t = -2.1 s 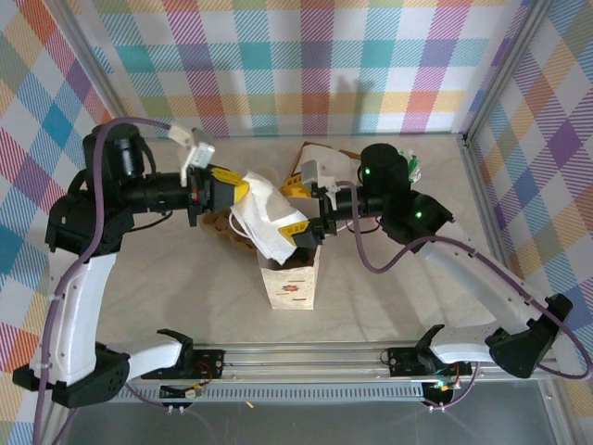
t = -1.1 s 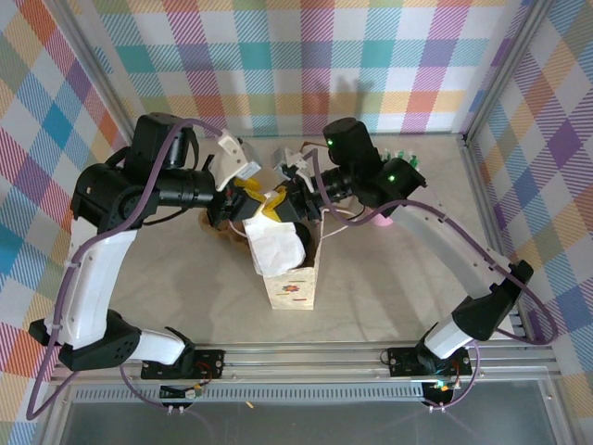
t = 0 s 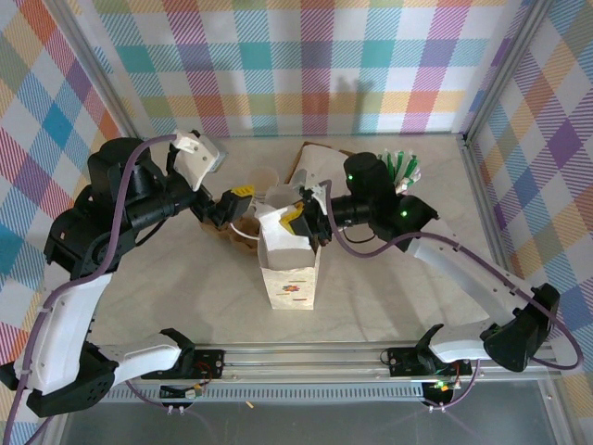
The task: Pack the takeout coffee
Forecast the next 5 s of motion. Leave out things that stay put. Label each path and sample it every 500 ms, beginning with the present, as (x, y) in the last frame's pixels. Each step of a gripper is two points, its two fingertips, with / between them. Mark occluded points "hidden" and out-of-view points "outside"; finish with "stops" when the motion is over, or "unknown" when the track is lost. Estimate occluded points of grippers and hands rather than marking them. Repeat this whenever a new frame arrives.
white paper napkin: (286, 237) (286, 246) (285, 255) (284, 261) stops
white paper napkin: (324, 174) (324, 174) (324, 174) (324, 174) (324, 174) (324, 174) (324, 174) (325, 176) (325, 175) (321, 155) (309, 90)
robot's left gripper: (218, 150)/(251, 186) (219, 150)/(252, 186) (220, 152)/(253, 188) (217, 154)/(250, 187) (179, 147)/(224, 161) (174, 147)/(219, 158) (183, 153)/(225, 165) (187, 155)/(229, 168) (187, 157)/(228, 170) (187, 154)/(228, 167) (208, 144)/(246, 152)
robot's right gripper: (281, 223)/(281, 222) (286, 243)/(287, 233) (293, 248)/(294, 240) (291, 224)/(297, 207) (311, 121)/(332, 118) (308, 157)/(330, 157) (308, 172)/(330, 173) (313, 186)/(328, 186) (318, 181)/(325, 181) (321, 162)/(322, 162) (316, 104)/(317, 104)

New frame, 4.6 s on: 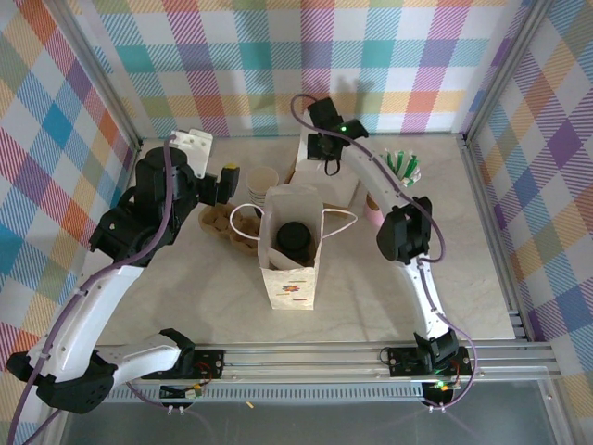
white paper napkin: (320, 151) (306, 75) (289, 65) (272, 54) (263, 64) (268, 94) (272, 122) (277, 148) (287, 169) (294, 208) (289, 225)
robot's left gripper: (186, 153)/(228, 165) (219, 139)/(255, 145) (261, 120)/(280, 121) (251, 108)/(260, 111) (253, 101)/(253, 102) (240, 120)/(240, 120) (249, 151)/(249, 152) (253, 175)/(253, 175) (211, 169)/(231, 192) (175, 171)/(210, 181) (176, 170)/(211, 181)
robot's right gripper: (321, 151)/(322, 151) (310, 90)/(311, 90) (266, 68)/(266, 68) (259, 78)/(260, 77) (254, 89)/(254, 88) (272, 117)/(271, 94) (270, 140)/(269, 120) (282, 134)/(281, 125) (300, 153)/(300, 151) (294, 200)/(294, 199) (291, 218)/(291, 217)

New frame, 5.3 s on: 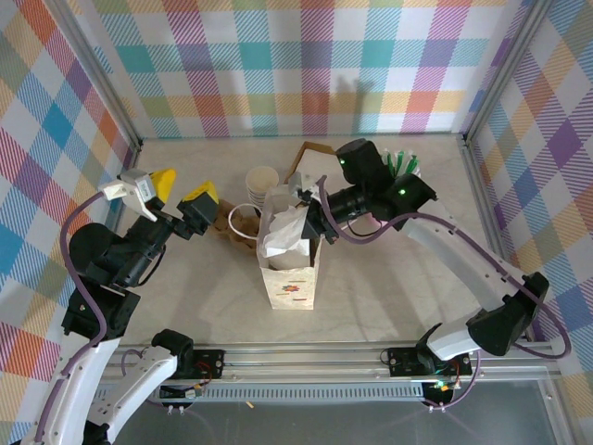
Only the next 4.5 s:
white paper napkin: (287, 233) (286, 245) (287, 248) (288, 250) (288, 252) (289, 254) (293, 256) (300, 255) stops
robot's left gripper: (176, 170)/(211, 180) (178, 170)/(213, 180) (179, 170)/(213, 180) (179, 170)/(214, 180) (180, 171)/(215, 181) (182, 173)/(216, 183) (184, 174)/(217, 184) (156, 174)/(197, 172) (143, 212)/(179, 202) (161, 235)/(193, 224)
robot's right gripper: (286, 230)/(286, 229) (286, 251)/(285, 246) (287, 260)/(285, 239) (290, 263)/(290, 250) (294, 266)/(294, 233) (291, 254)/(291, 252) (288, 269)/(289, 257) (295, 259)/(300, 225) (425, 182)/(466, 187) (400, 228)/(432, 230)

